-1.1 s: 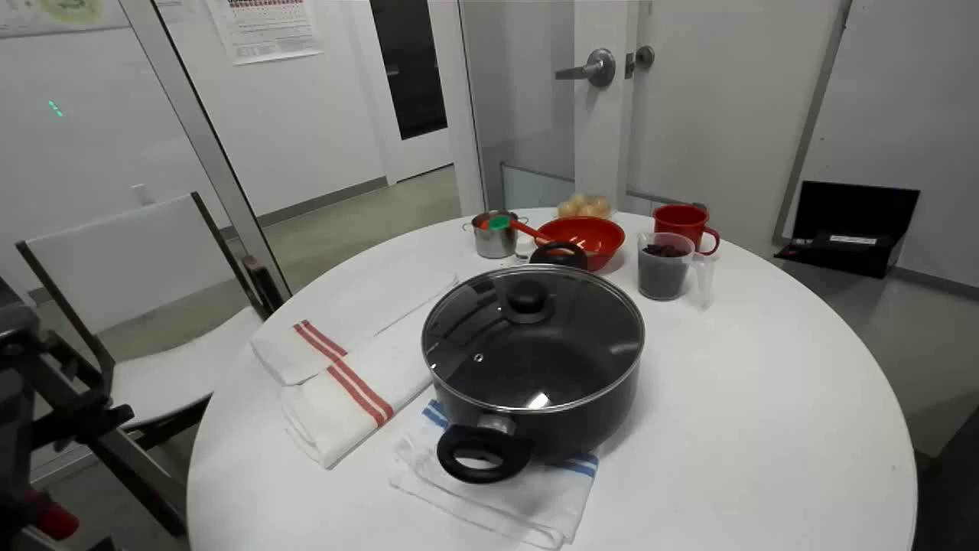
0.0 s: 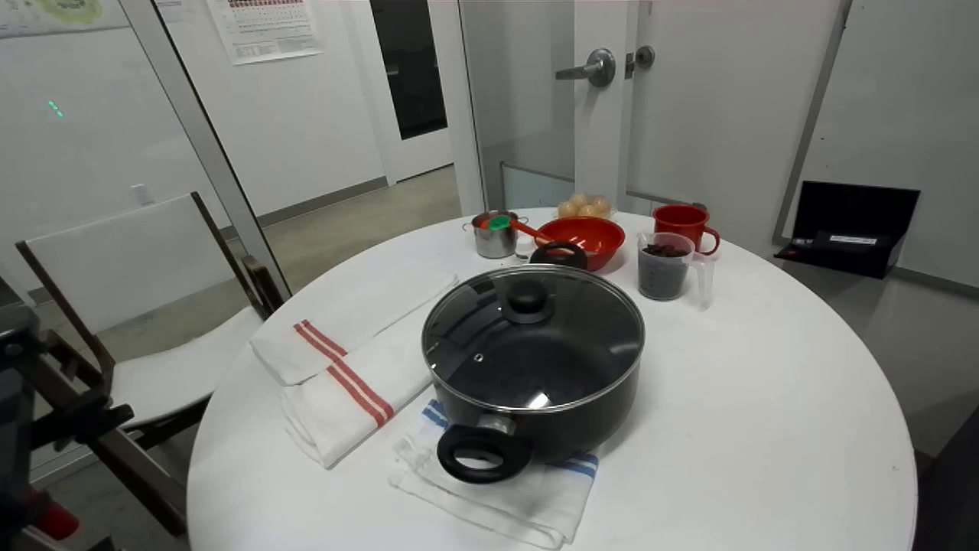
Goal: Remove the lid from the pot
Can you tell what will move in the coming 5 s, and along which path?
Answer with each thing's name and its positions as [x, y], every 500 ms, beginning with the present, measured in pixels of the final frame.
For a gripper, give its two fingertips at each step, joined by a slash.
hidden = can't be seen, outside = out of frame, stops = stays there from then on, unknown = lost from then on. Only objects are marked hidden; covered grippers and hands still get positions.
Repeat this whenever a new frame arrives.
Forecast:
gripper: outside outside outside [395, 115]/[358, 101] [481, 205]/[438, 176] [525, 253]/[479, 220] [526, 288]/[482, 253] [533, 314]/[490, 276] [543, 318]/[500, 281] [534, 320]/[510, 298] [533, 316]/[511, 296]

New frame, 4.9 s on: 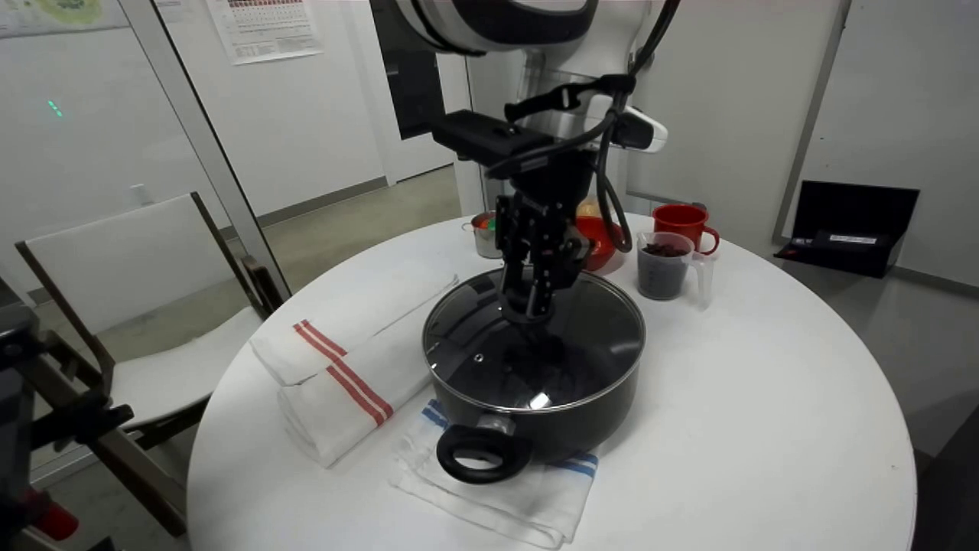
glass lid with black knob: [532, 337] [532, 297] [483, 234] [406, 200] [366, 215] [384, 247] [403, 276] [424, 294] [432, 303] stops
gripper: [533, 319]/[511, 298] [534, 280]/[510, 262] [487, 209]/[462, 195] [409, 174]/[386, 164] [375, 197]/[353, 187] [398, 239]/[377, 228] [411, 263]/[392, 252] [428, 285]/[410, 275] [434, 292]/[417, 283] [436, 292]/[415, 283] [442, 269]/[407, 255]

